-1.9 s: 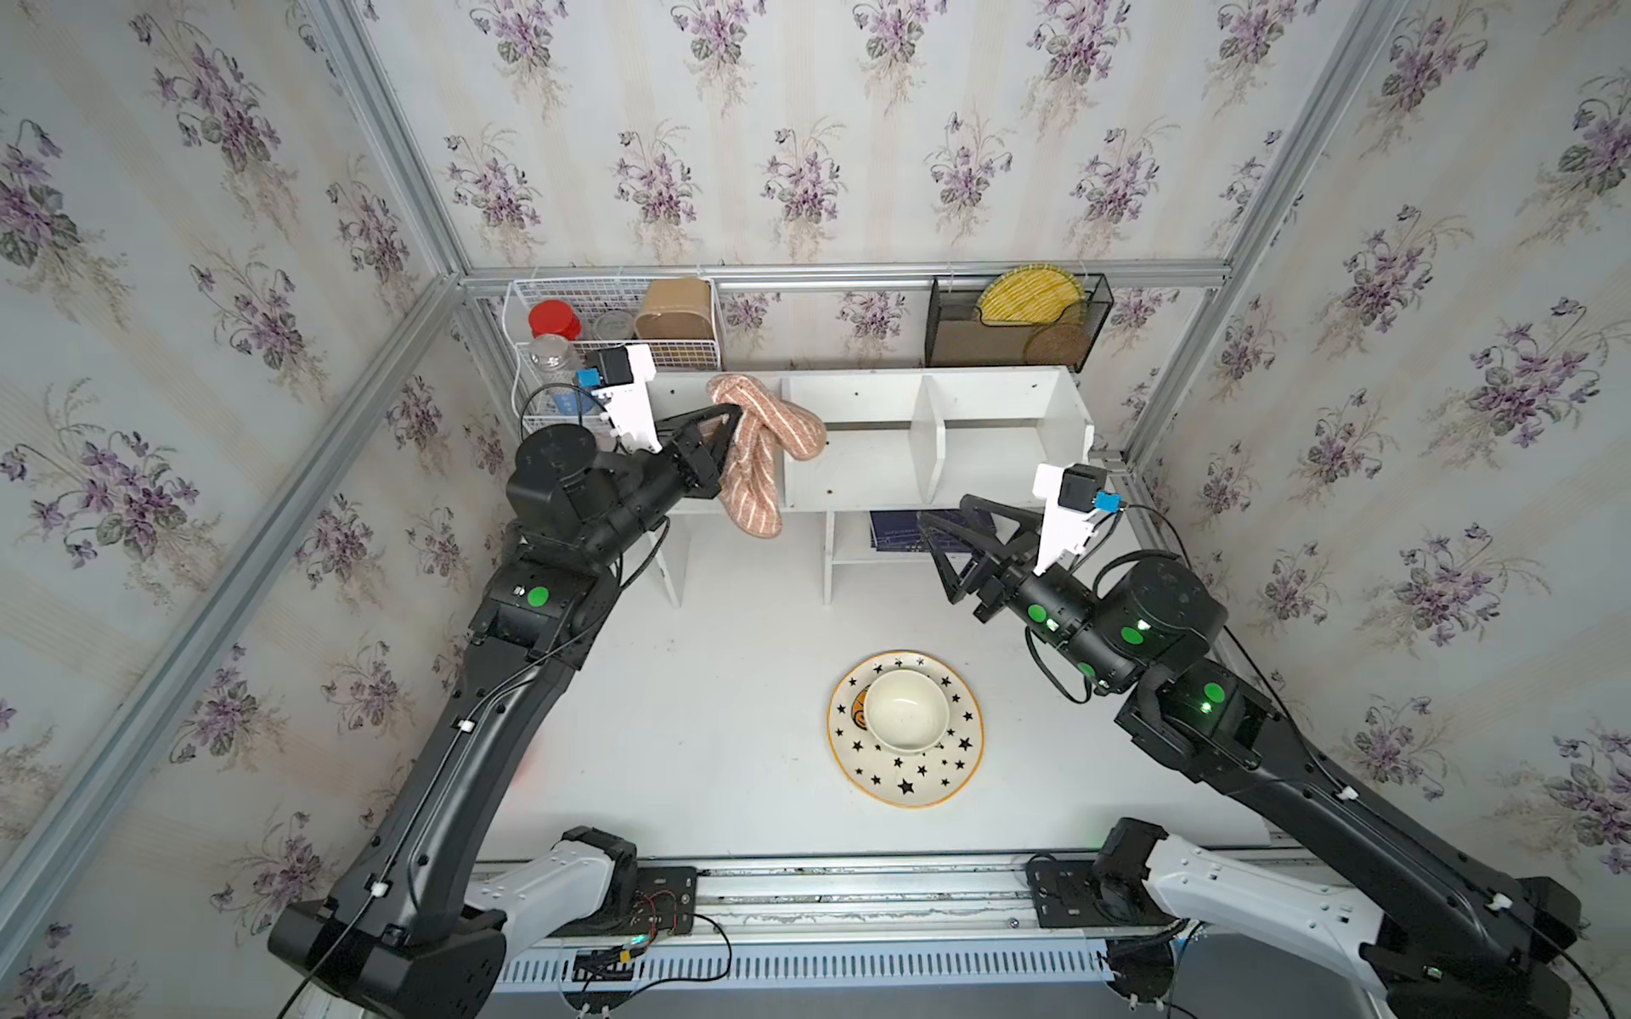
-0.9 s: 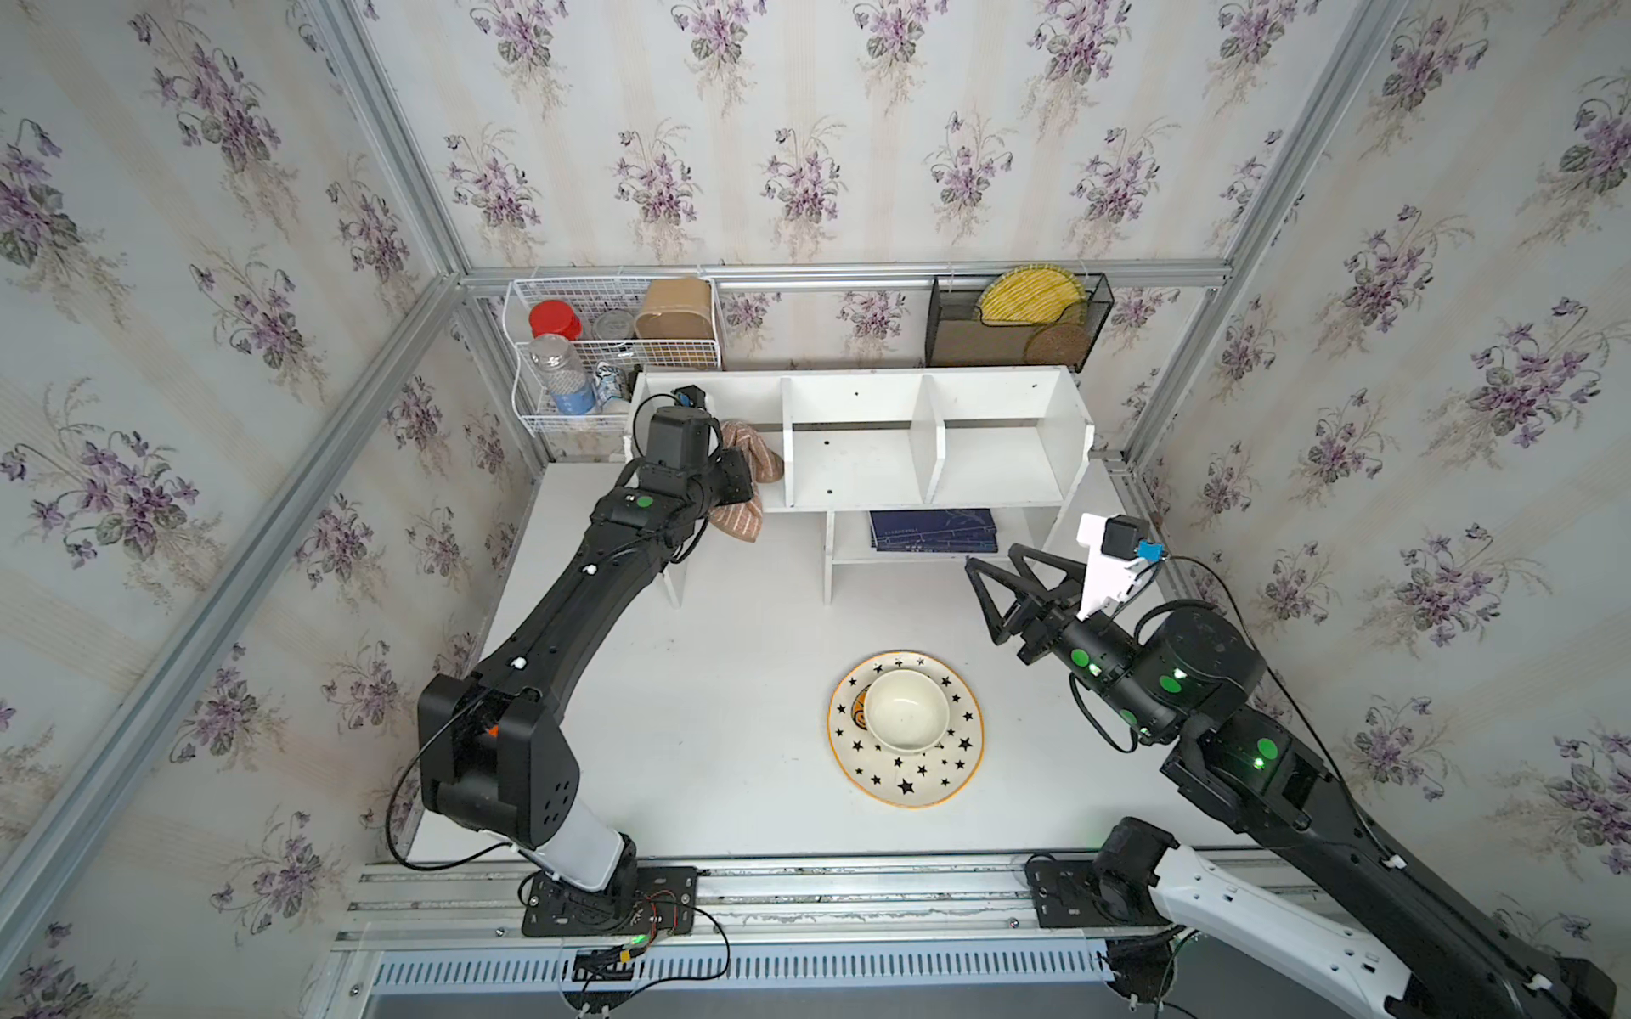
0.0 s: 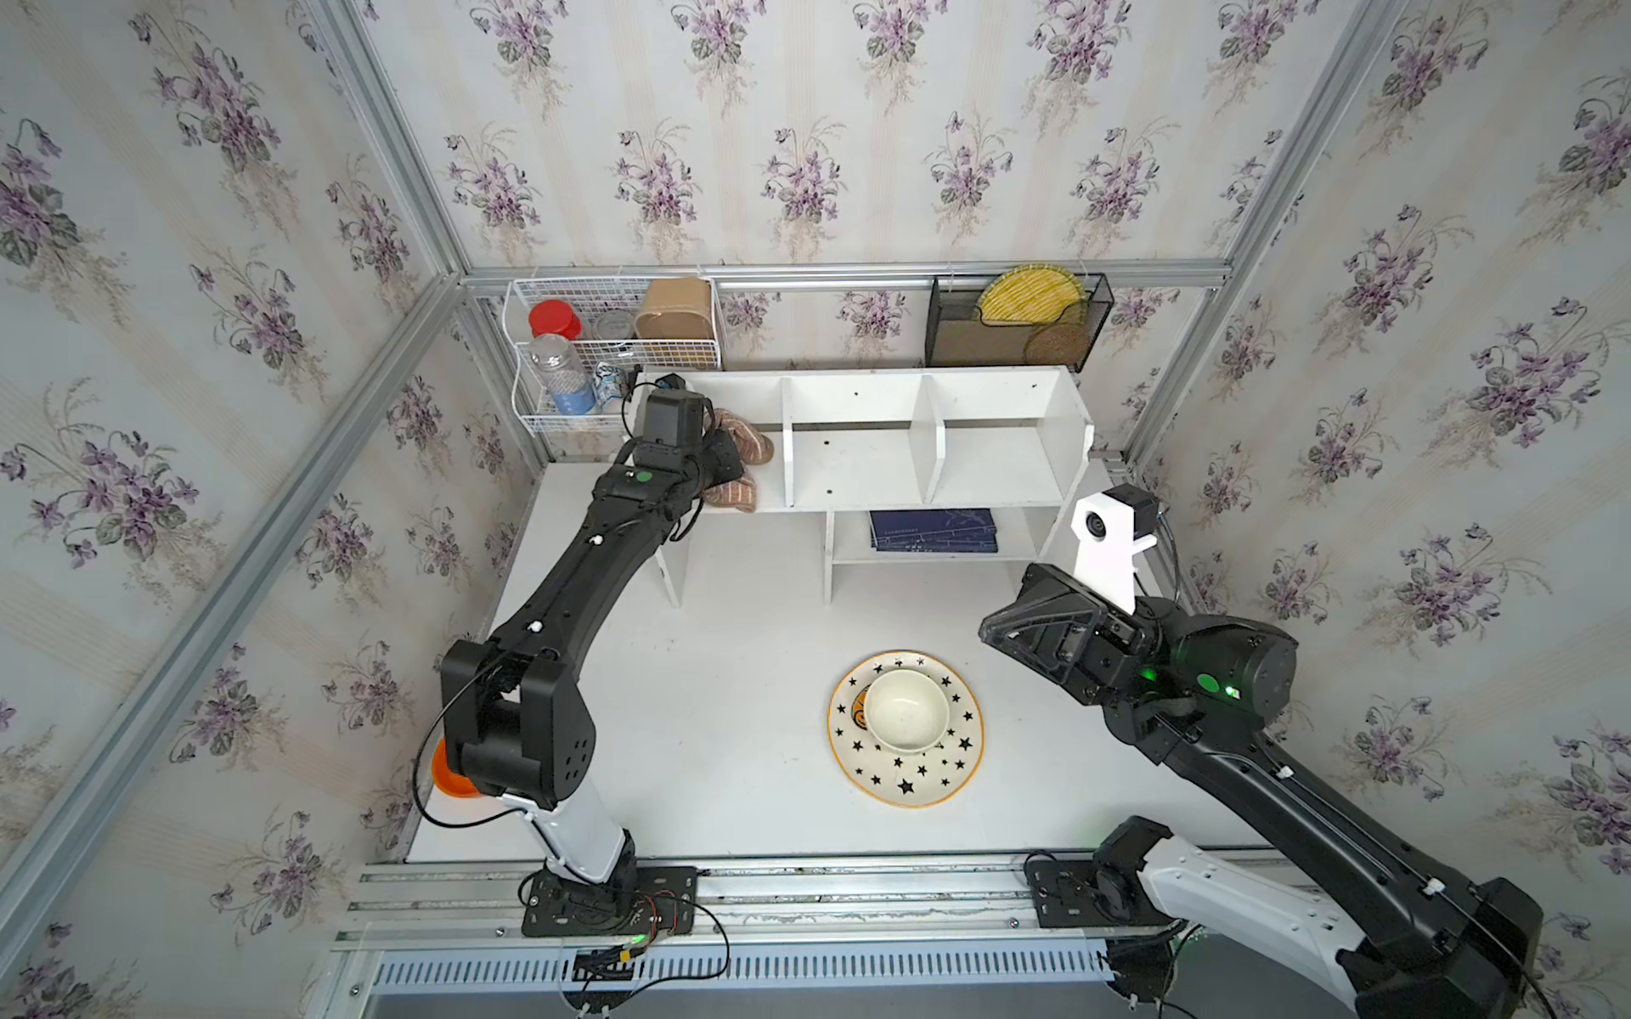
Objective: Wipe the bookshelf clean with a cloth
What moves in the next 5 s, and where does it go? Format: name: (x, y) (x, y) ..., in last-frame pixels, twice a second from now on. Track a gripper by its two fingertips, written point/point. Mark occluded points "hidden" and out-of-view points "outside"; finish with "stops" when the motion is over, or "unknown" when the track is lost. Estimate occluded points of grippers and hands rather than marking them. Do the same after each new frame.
robot's left gripper: (720, 451)/(722, 450) (718, 470)/(719, 470) (746, 449)/(748, 449) (693, 477)/(695, 477) (741, 451)/(743, 451) (697, 476)/(699, 476) (737, 465)/(739, 464) (700, 464)/(702, 464) (720, 479)/(722, 478) (713, 456)/(715, 456) (711, 471)/(713, 471)
robot's right gripper: (985, 631)/(983, 629) (982, 583)/(980, 581) (955, 557)/(956, 556) (951, 571)/(952, 570) (961, 580)/(962, 580) (953, 586)/(954, 586) (965, 589)/(966, 588) (959, 597)/(959, 597) (964, 606)/(965, 606) stops

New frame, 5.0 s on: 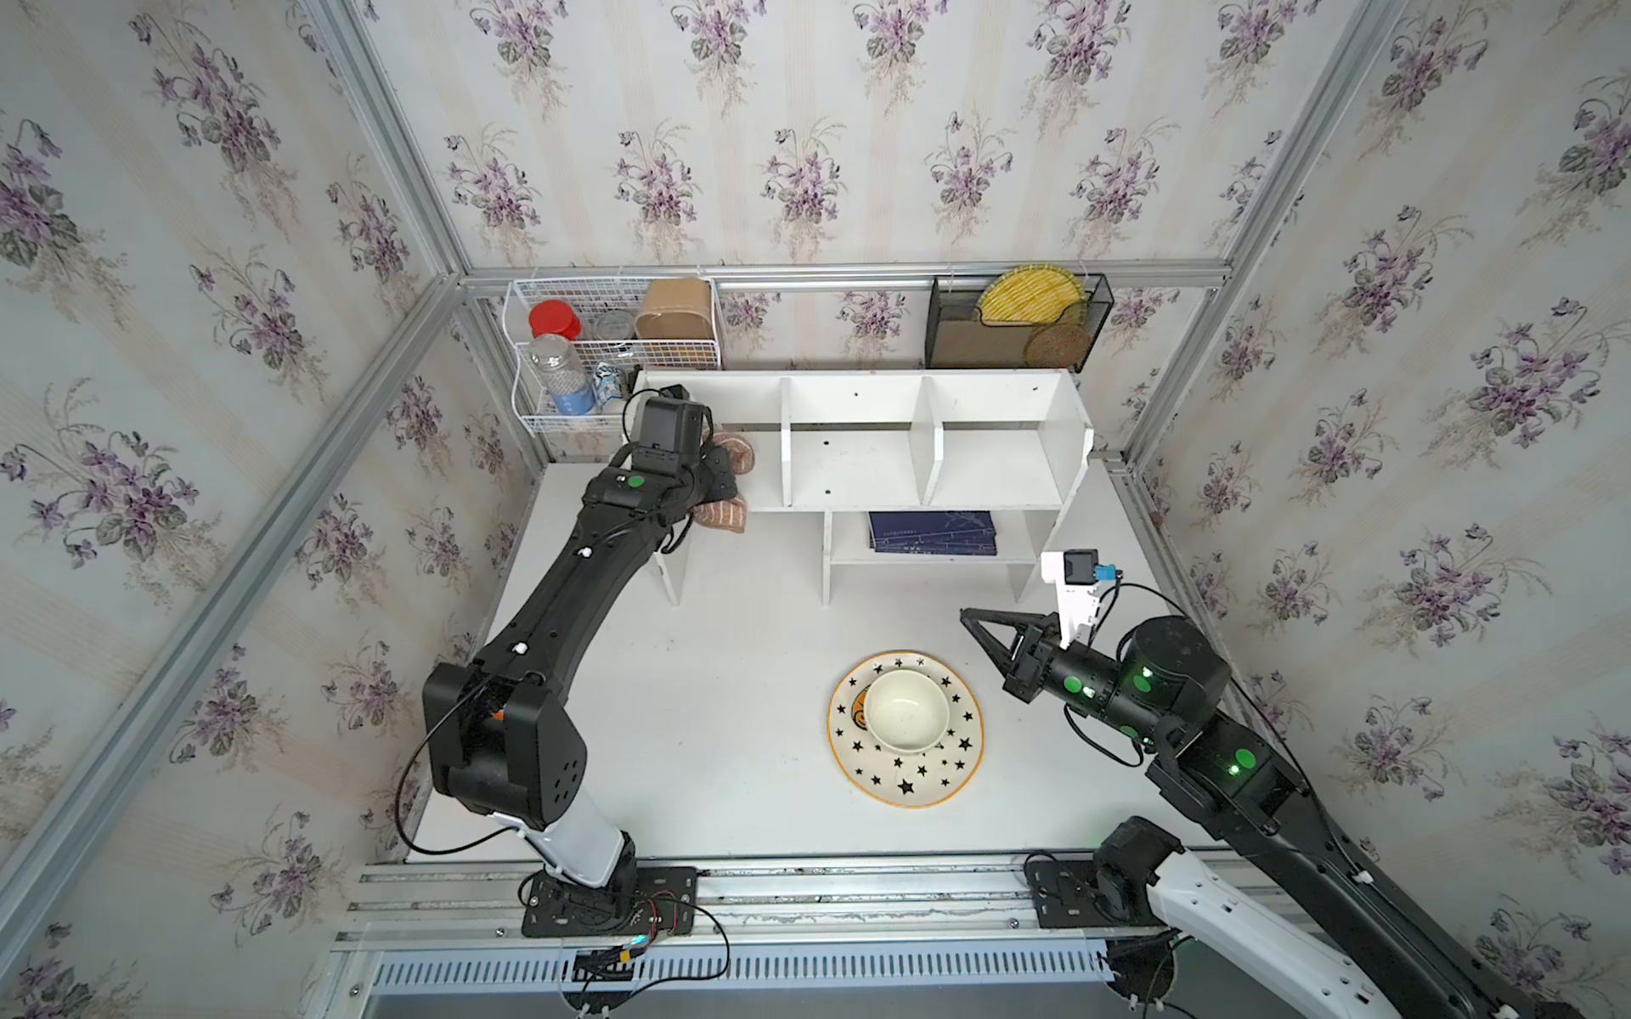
striped cloth: (716, 479) (729, 469) (719, 479) (738, 484) (718, 496) (764, 518) (758, 527) (759, 506) (784, 497) (889, 479) (998, 453)
robot's left gripper: (711, 471)/(713, 471) (724, 461)/(726, 461) (712, 473)/(714, 473) (736, 474)/(738, 474) (712, 479)/(714, 479) (761, 490)/(763, 490) (773, 490)/(774, 490) (776, 464)/(775, 465) (778, 467)/(777, 467) (718, 420)/(738, 426) (620, 488)/(664, 469)
robot's right gripper: (963, 615)/(964, 614) (962, 613)/(963, 613) (957, 609)/(958, 609) (957, 609)/(958, 609) (907, 593)/(918, 585) (847, 529)/(863, 507) (804, 533)/(817, 508) (783, 537)/(793, 507) (768, 510)/(772, 498) (853, 505)/(854, 503) (1017, 467)/(1021, 467)

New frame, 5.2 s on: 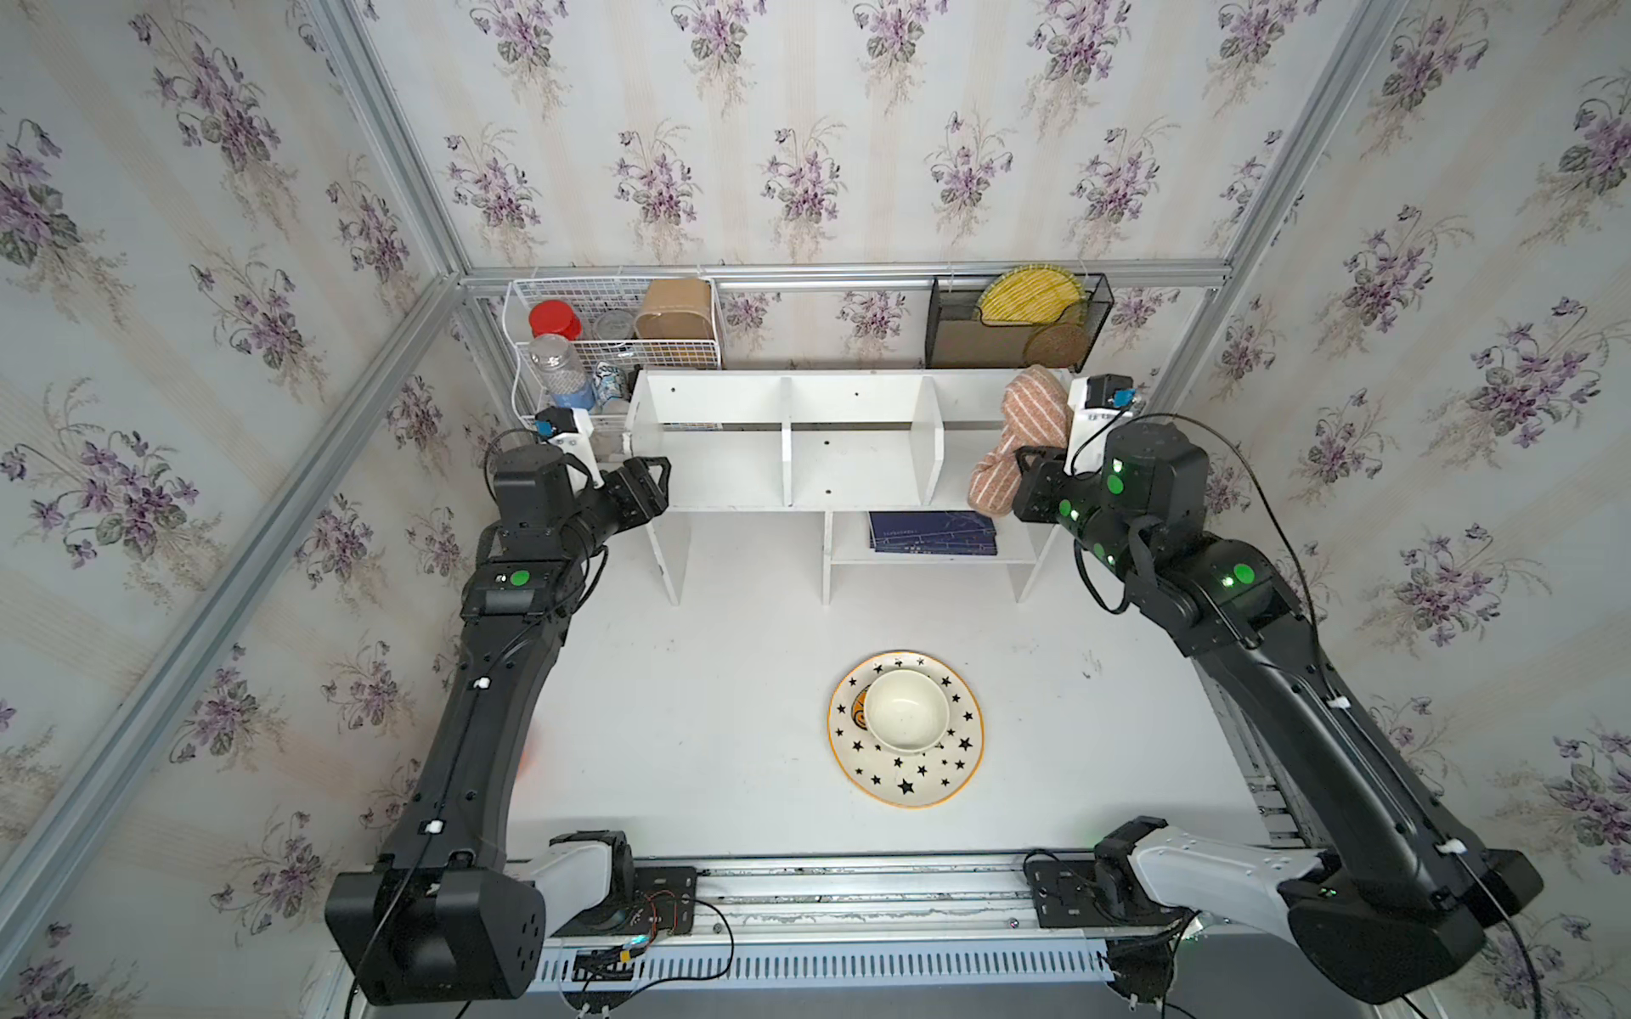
striped cloth: (1024, 441) (998, 443) (988, 458) (986, 471) (981, 469) (970, 474) (963, 476) (964, 475) (964, 473) (976, 469) (985, 465)
robot's left gripper: (625, 477)/(665, 462) (660, 468)/(674, 464) (682, 462)/(683, 462) (695, 466)/(695, 466) (706, 467)/(706, 467) (706, 471)/(708, 471) (688, 469)/(714, 465) (679, 476)/(707, 474) (685, 475)/(706, 473) (677, 474)/(698, 472) (659, 475)/(682, 470)
robot's right gripper: (1019, 451)/(1024, 452) (992, 440)/(997, 441) (988, 462)/(1024, 466) (983, 464)/(1018, 465) (985, 476)/(988, 476) (969, 481)/(973, 481) (954, 482)/(958, 482) (958, 478)/(962, 479) (952, 479)/(956, 480) (1005, 461)/(1009, 462) (986, 473)/(990, 473)

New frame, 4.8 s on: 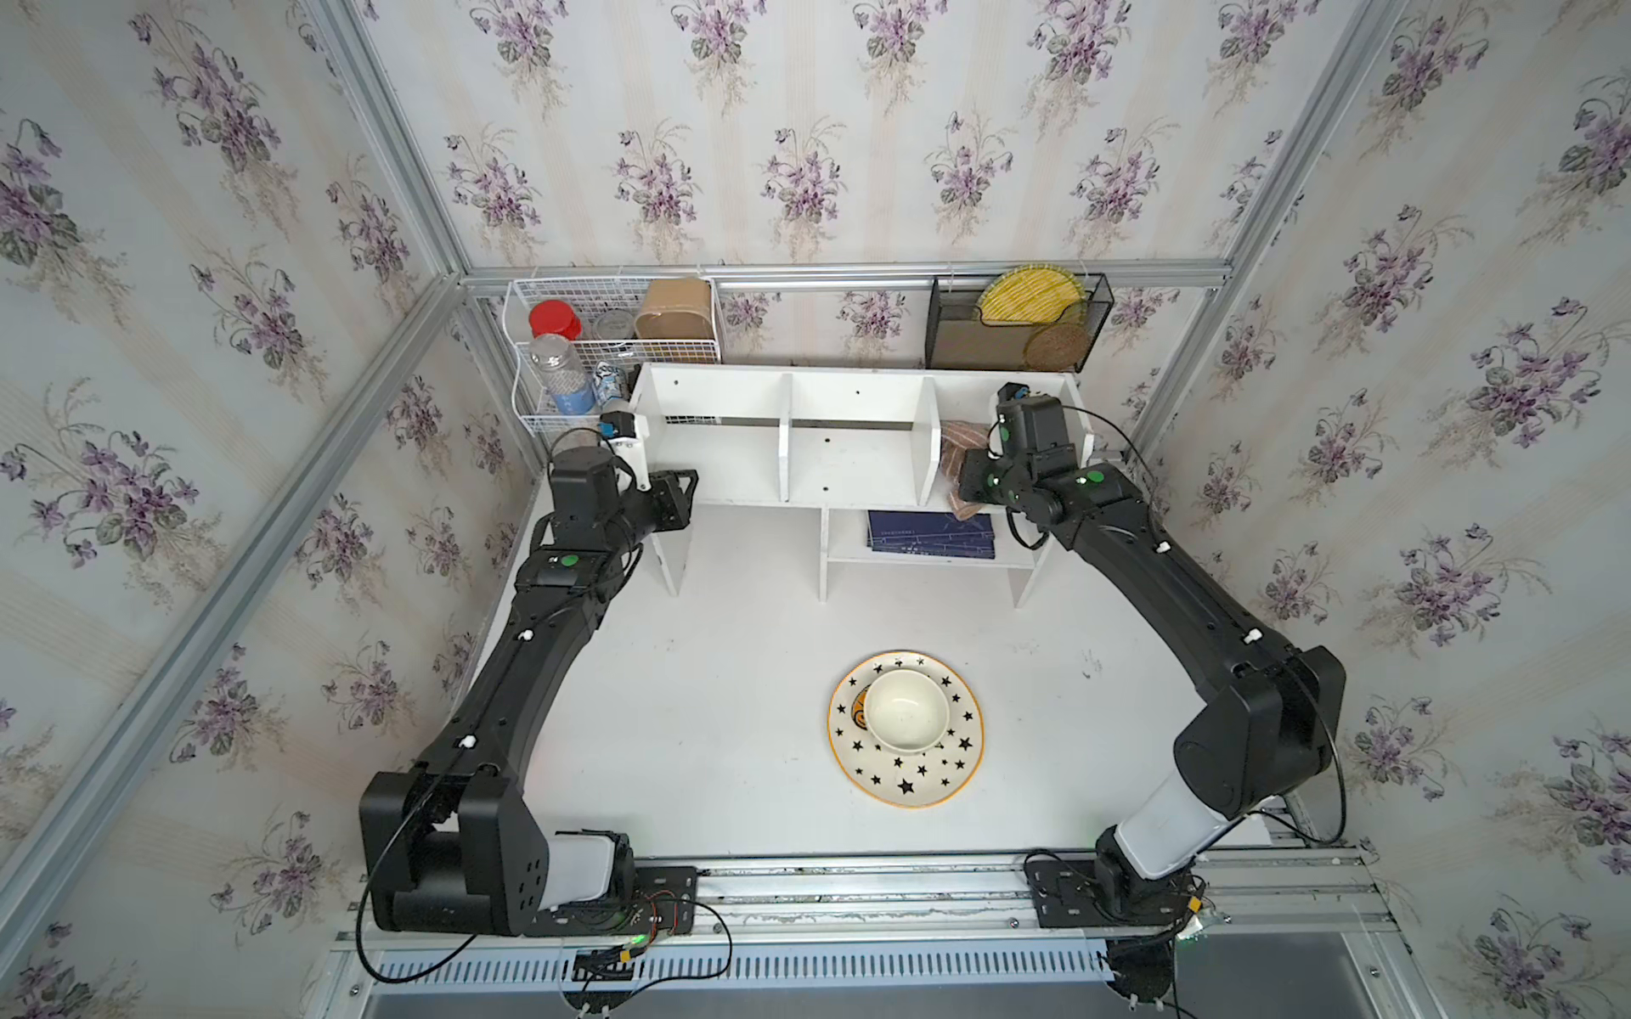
striped cloth: (974, 466) (1002, 464) (968, 469) (996, 466) (972, 471) (985, 472) (991, 473) (978, 473) (987, 472) (993, 457) (1027, 498)
robot's right gripper: (969, 469)/(973, 470) (1006, 466)/(1010, 466) (965, 471)/(969, 471) (999, 469)/(1003, 469) (986, 479)/(990, 480) (969, 472)/(973, 473) (1001, 450)/(1005, 451) (970, 476)/(974, 477) (1008, 480)/(1012, 481) (981, 449)/(985, 449) (1019, 503)/(1024, 504)

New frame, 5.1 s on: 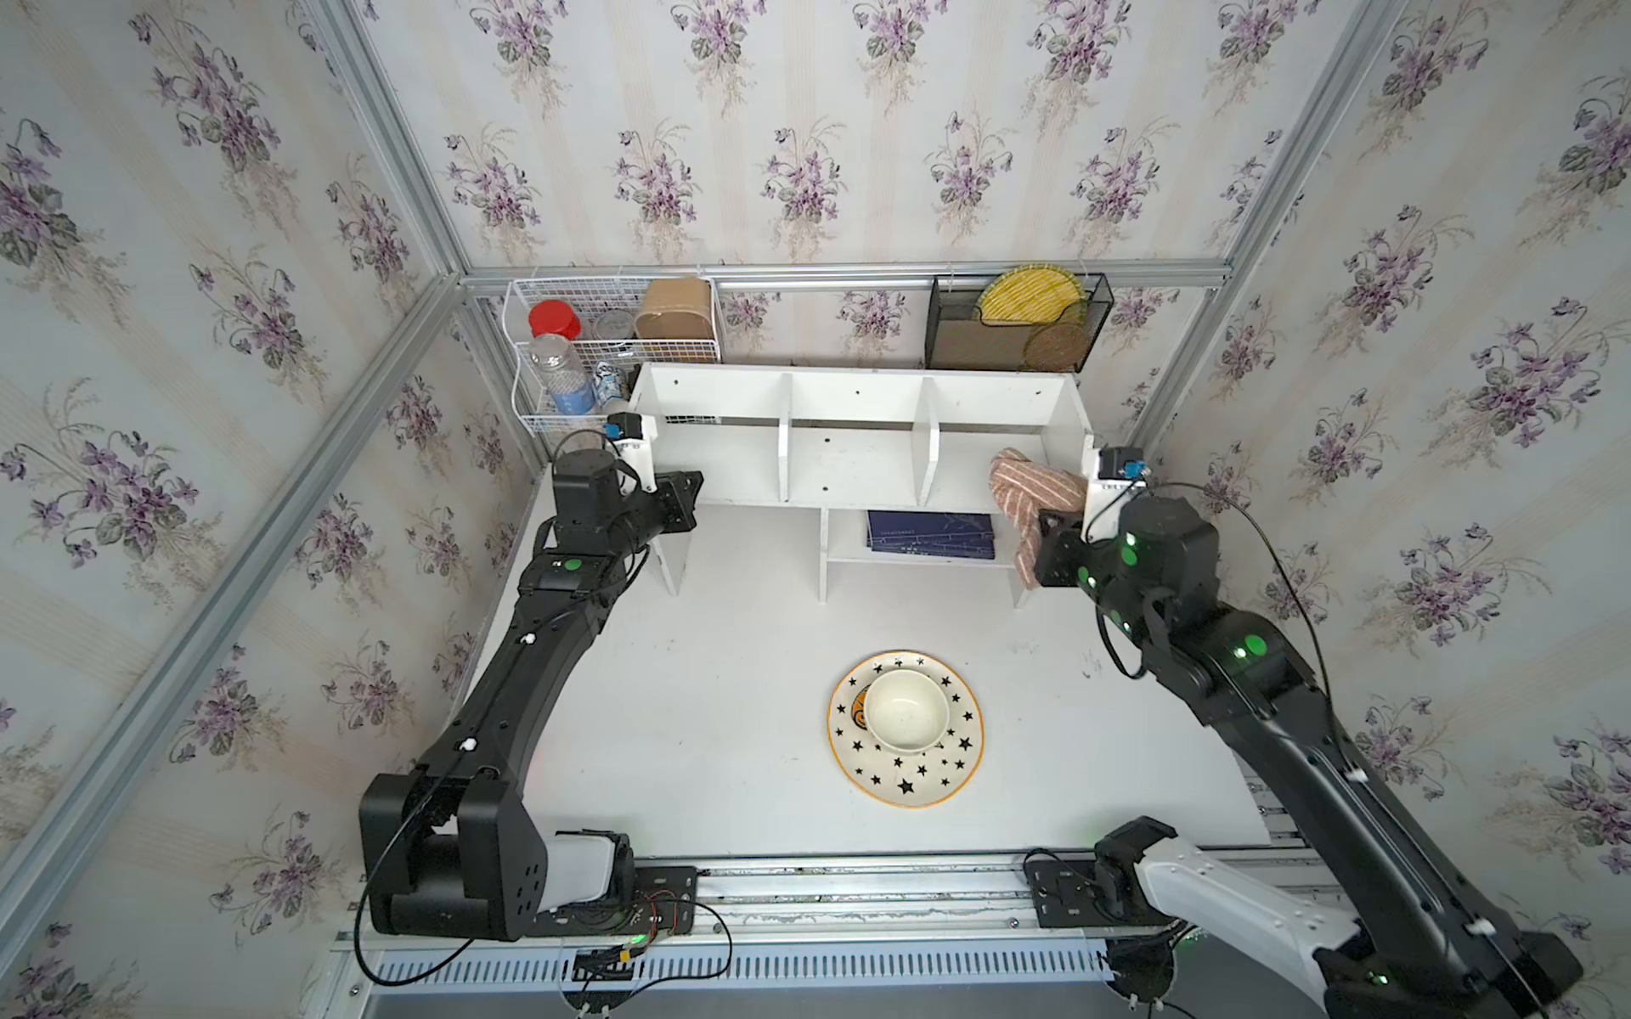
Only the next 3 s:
striped cloth: (1035, 509) (1016, 609) (994, 651) (979, 637) stops
robot's left gripper: (699, 476)/(700, 476) (622, 486)/(675, 475) (567, 570)/(627, 551) (575, 625)/(629, 611) (597, 608)/(651, 599) (603, 592)/(657, 585) (603, 591)/(657, 584)
robot's right gripper: (1039, 516)/(1044, 516) (1024, 626)/(1028, 626) (1003, 610)/(1064, 628) (1110, 609)/(1176, 650) (1057, 591)/(1122, 608) (1051, 575)/(1114, 588) (1049, 575)/(1112, 587)

